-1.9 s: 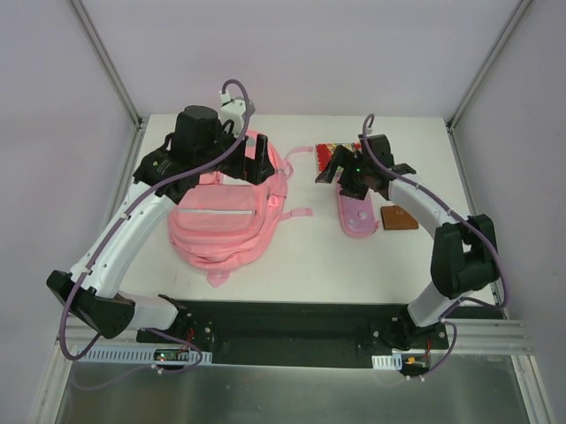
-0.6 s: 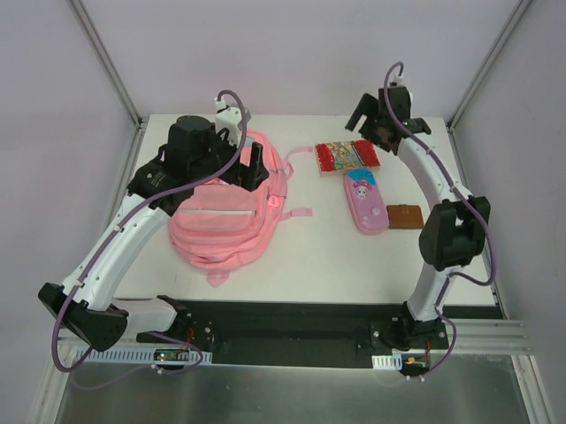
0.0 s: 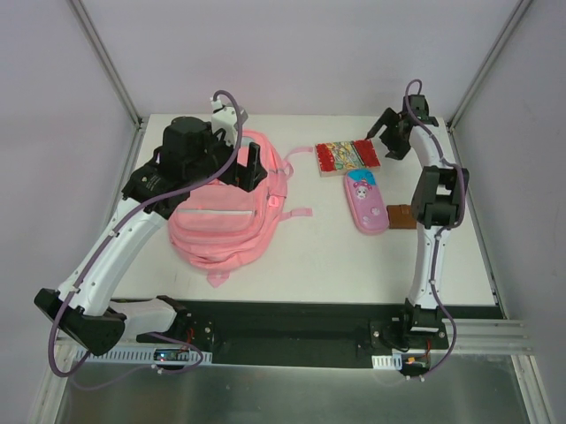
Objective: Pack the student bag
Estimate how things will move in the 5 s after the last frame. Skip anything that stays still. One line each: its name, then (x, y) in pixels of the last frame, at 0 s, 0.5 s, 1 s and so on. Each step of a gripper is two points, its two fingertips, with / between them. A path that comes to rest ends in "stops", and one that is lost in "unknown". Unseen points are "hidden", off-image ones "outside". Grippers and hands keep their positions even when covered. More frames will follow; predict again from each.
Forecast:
pink backpack: (227, 201) (227, 201) (227, 201) (226, 201) (218, 201) (204, 201) stops
red illustrated book: (348, 157) (348, 157) (329, 161) (311, 167) (303, 173) (291, 180) (293, 181) (293, 181) (293, 184) (293, 199) (294, 212)
robot's left gripper: (238, 157)/(268, 172) (239, 158)/(268, 174) (237, 162)/(266, 178) (233, 168)/(262, 184) (222, 169)/(253, 185) (221, 170)/(251, 186) (221, 172)/(251, 188) (220, 173)/(251, 189) (221, 174)/(252, 189) (227, 178)/(256, 193) (242, 184)/(269, 196)
robot's right gripper: (368, 139)/(386, 155) (357, 134)/(375, 150) (333, 144)/(353, 153) (314, 164)/(337, 160) (313, 169)/(332, 165) (318, 186)/(318, 186) (298, 168)/(317, 170) (290, 167)/(312, 168) (291, 178)/(312, 177) (303, 207)/(313, 206) (308, 227)/(318, 226)

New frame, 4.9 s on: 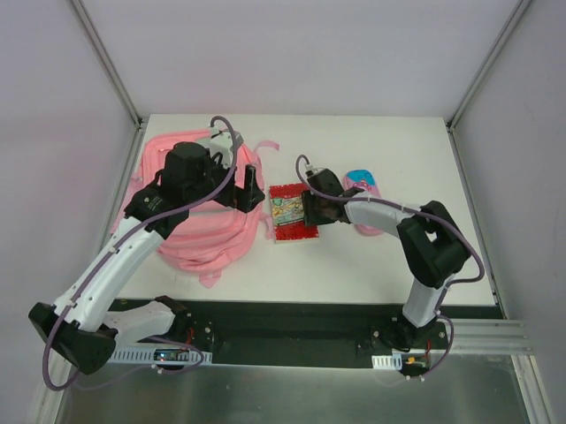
red illustrated book: (294, 212) (295, 214) (295, 216) (296, 217) (300, 217) (302, 219) (303, 220) (307, 220) (316, 219) (322, 217) (322, 217)
robot's left gripper: (237, 182)/(265, 195) (266, 205)/(292, 209) (276, 213)/(300, 213) (277, 213)/(298, 211) (285, 210)/(288, 209) (289, 210)/(290, 209) (290, 210)/(291, 210) (291, 213)/(292, 213) (270, 192)/(295, 194) (221, 218)/(250, 223) (213, 207)/(241, 224)
robot's right gripper: (306, 224)/(316, 222) (317, 243)/(337, 242) (313, 221)/(332, 223) (307, 225)/(326, 230) (307, 223)/(319, 231) (306, 224)/(318, 233) (310, 226)/(314, 231) (308, 226)/(309, 227) (319, 217)/(322, 219) (326, 226)/(330, 227) (325, 224)/(328, 225)

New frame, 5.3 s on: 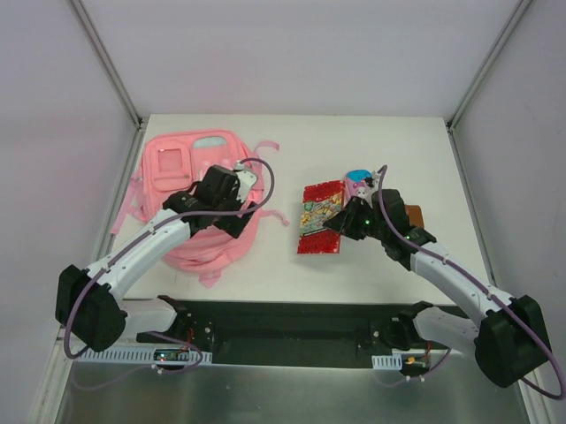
pink backpack: (203, 201) (201, 199) (199, 198) (204, 200) (219, 213) (223, 215) (226, 216) (229, 216) (234, 216) stops
red illustrated book: (321, 217) (320, 219) (320, 220) (316, 222) (297, 241) (274, 262) (253, 230) (238, 206) (243, 209) (248, 212) hidden
robot's left gripper: (217, 209)/(241, 226) (223, 219)/(230, 225) (225, 220)/(226, 220) (233, 187)/(233, 188) (241, 177)/(242, 178) (247, 180)/(248, 181) (251, 181)/(252, 181) (247, 179)/(247, 179) (249, 179)/(249, 179) (254, 179)/(254, 179) (255, 179)/(255, 179)
robot's right gripper: (325, 224)/(328, 225) (323, 226)/(326, 227) (323, 226)/(326, 227) (321, 227)/(324, 229) (303, 247)/(305, 249) (280, 264)/(282, 266) (240, 232)/(242, 234) (229, 209)/(233, 212) (233, 204)/(248, 213) (248, 229)/(266, 233) (248, 234)/(258, 238)

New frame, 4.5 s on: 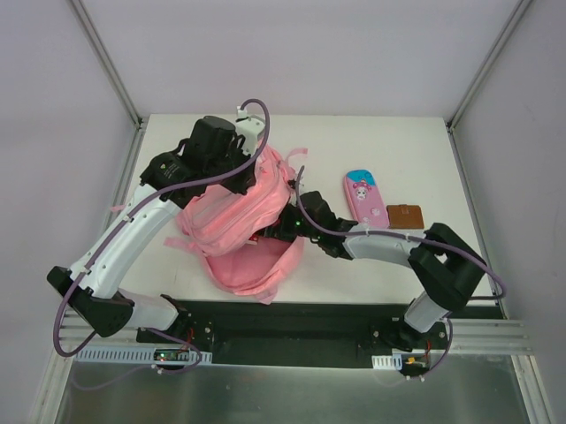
pink backpack: (239, 217) (238, 216) (238, 215) (239, 214) (241, 214) (243, 213) (245, 212) (246, 212) (246, 212) (247, 207) (248, 198)
robot's left gripper: (254, 179)/(254, 179) (255, 179)/(255, 179) (256, 180)/(257, 180) (255, 180)/(255, 180) (257, 176)/(258, 176) (265, 176)/(265, 176) (250, 190)/(277, 202) (209, 232)/(240, 228) (189, 232)/(218, 221) (207, 220)/(223, 215) (221, 211)/(222, 211)
robot's right gripper: (248, 229)/(266, 233) (248, 234)/(258, 238) (249, 216)/(252, 218) (248, 225)/(263, 230) (256, 245)/(272, 243) (279, 237)/(298, 235) (309, 235)/(332, 240) (295, 248)/(319, 257) (283, 249)/(307, 257) (281, 246)/(302, 256) (296, 213)/(306, 219)

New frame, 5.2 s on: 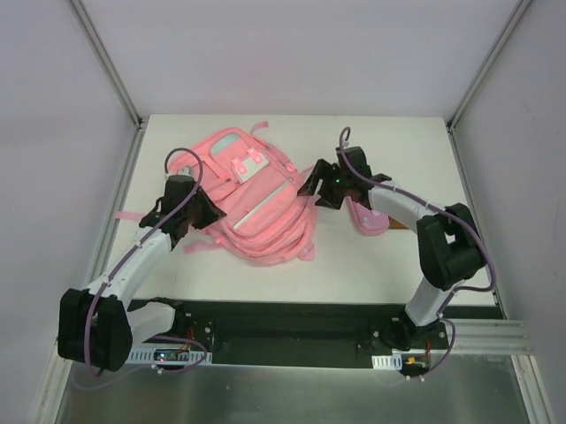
pink backpack: (249, 195) (252, 200) (256, 204) (257, 203) (258, 202) (258, 205) (258, 210) (259, 211) (260, 207) (255, 190) (256, 188)
robot's left gripper: (223, 215)/(224, 214) (231, 218)/(232, 217) (220, 219)/(242, 212) (202, 205)/(227, 200) (218, 203)/(219, 203) (219, 203)/(219, 203) (216, 203)/(217, 203) (216, 204)/(217, 204) (216, 204)/(217, 204) (222, 199)/(223, 199) (224, 203)/(225, 202)
robot's right gripper: (298, 193)/(314, 203) (271, 235)/(292, 233) (258, 256)/(280, 256) (254, 256)/(277, 255) (242, 258)/(264, 257) (219, 249)/(241, 255) (212, 249)/(230, 261) (217, 262)/(235, 269) (231, 271)/(249, 280) (276, 230)/(292, 241) (246, 248)/(266, 254)

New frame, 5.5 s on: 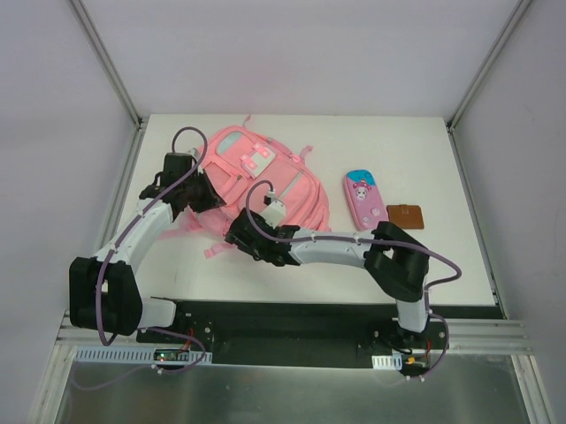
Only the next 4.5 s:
pink backpack: (258, 188) (258, 188) (258, 188) (259, 189) (271, 194) (276, 197) (258, 199) (252, 198) stops
robot's left gripper: (224, 203)/(225, 202) (223, 201)/(224, 201) (224, 201)/(225, 200) (223, 201)/(224, 201) (228, 210)/(229, 210) (231, 213)/(232, 213) (208, 201)/(209, 201) (217, 197)/(218, 197) (217, 194)/(218, 193) (219, 192)/(219, 192)
robot's right gripper: (229, 234)/(247, 243) (229, 237)/(239, 243) (234, 235)/(239, 238) (241, 238)/(241, 238) (265, 242)/(265, 242) (275, 244)/(275, 244) (320, 254)/(320, 254) (229, 249)/(244, 247) (219, 252)/(236, 254) (224, 235)/(237, 238)

